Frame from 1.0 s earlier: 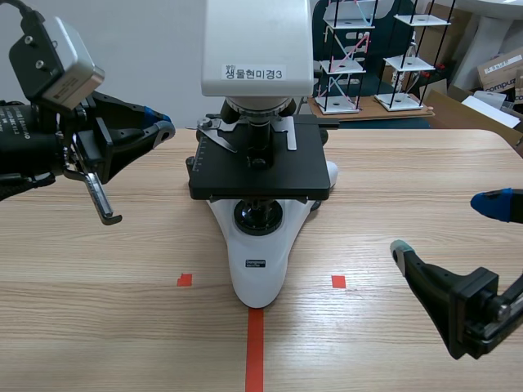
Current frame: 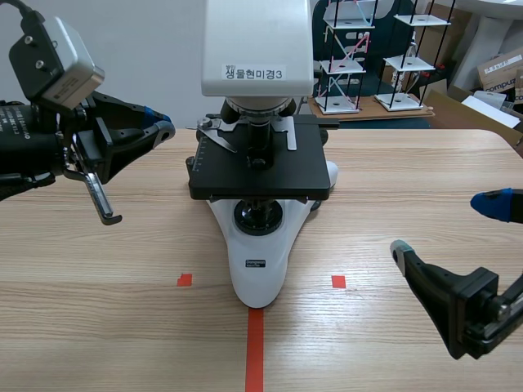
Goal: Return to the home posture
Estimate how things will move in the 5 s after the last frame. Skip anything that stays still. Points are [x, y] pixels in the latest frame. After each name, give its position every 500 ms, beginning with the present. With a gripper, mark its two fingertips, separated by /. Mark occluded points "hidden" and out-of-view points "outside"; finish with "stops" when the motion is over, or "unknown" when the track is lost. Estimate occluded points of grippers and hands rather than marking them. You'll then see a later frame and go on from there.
robot's left gripper: [168, 123]/[168, 123] [95, 158]/[95, 158] [9, 204]/[9, 204] outside/[18, 217] outside/[30, 228] outside/[35, 231] outside/[34, 228] stops

